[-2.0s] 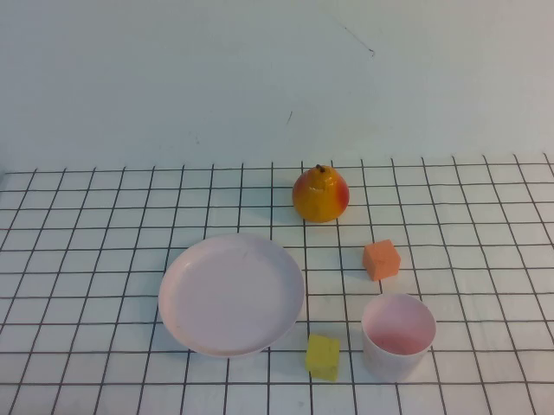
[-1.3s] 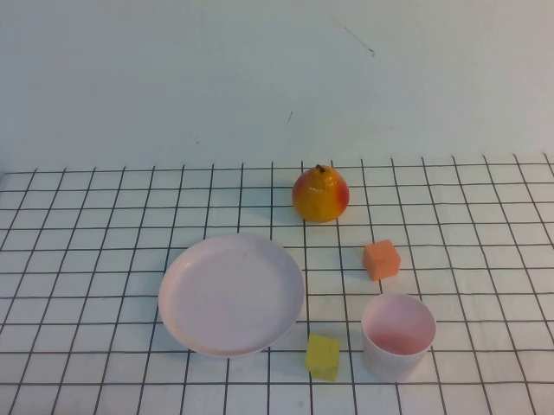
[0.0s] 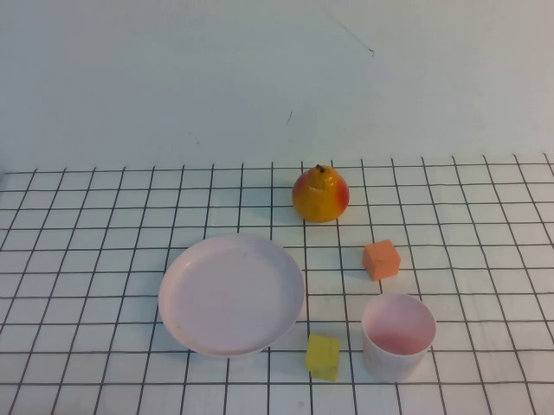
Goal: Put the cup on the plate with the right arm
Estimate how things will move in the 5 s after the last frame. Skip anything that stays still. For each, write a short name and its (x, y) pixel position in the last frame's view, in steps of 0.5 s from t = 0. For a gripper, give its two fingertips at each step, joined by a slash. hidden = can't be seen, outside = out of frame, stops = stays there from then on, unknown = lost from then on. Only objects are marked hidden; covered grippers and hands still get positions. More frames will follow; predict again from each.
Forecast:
pink cup: (398, 337) (398, 337) (398, 337) (398, 337) (398, 337) (398, 337) (398, 337) (398, 337) (398, 337) (371, 309) (325, 263)
robot's right gripper: outside outside outside outside outside outside outside (542, 313)/(542, 313) (436, 292)/(439, 284) (414, 309)/(423, 279) (388, 275)/(389, 273)

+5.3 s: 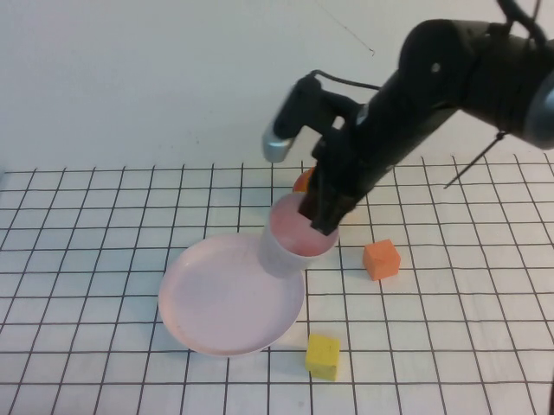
pink cup: (297, 235) (244, 271) (236, 266) stops
robot's right gripper: (310, 212)/(310, 210) (253, 247)/(254, 245) (251, 251)/(256, 243) (245, 207)/(253, 192) (288, 2)/(288, 2) outside outside (518, 134)/(518, 134) outside outside outside

